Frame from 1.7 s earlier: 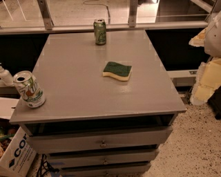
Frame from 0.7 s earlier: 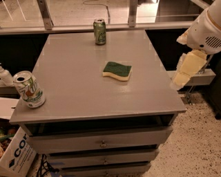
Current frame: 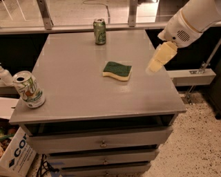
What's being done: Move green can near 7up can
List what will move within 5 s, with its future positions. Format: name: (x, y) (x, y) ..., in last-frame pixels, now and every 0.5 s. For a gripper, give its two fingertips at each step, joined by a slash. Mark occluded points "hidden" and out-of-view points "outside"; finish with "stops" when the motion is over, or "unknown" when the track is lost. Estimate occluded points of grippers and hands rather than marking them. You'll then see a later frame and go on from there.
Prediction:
robot gripper: (148, 72)/(159, 36) (165, 85)/(173, 42) (162, 85)/(174, 41) (146, 72)/(163, 36) (130, 62)/(149, 31) (119, 55)/(138, 29) (116, 54)/(135, 29) (111, 55)/(131, 33) (103, 55)/(122, 35) (95, 49)/(113, 34) (88, 42)/(107, 29)

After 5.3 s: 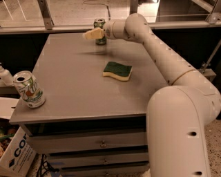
green soda can: (100, 32) (99, 32) (97, 31) (101, 31) (107, 30) (104, 34) (100, 38) (97, 42) (93, 46) (86, 60) (77, 74)
robot gripper: (84, 36)/(104, 25) (83, 34)/(102, 24) (89, 33)/(99, 27) (95, 33)/(103, 27) (100, 32)/(108, 27) (97, 38)/(105, 30) (94, 43)/(102, 33) (91, 47)/(98, 36) (88, 52)/(94, 40) (82, 68)/(86, 52) (75, 84)/(77, 64)

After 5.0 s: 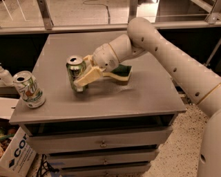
green soda can: (77, 74) (68, 85) (58, 93) (47, 90) (39, 86) (42, 86) (44, 86) (44, 86) (44, 85) (45, 87) (45, 88)
white 7up can: (29, 89) (29, 89) (29, 89) (27, 89) (22, 87) stops
robot gripper: (75, 84)/(77, 64) (66, 96)/(67, 74) (55, 105)/(57, 82) (43, 101)/(46, 78) (35, 97)/(38, 75) (38, 96)/(41, 75) (39, 96)/(42, 75) (40, 96)/(42, 75) (40, 96)/(43, 75) (45, 106)/(46, 74) (52, 113)/(52, 72)

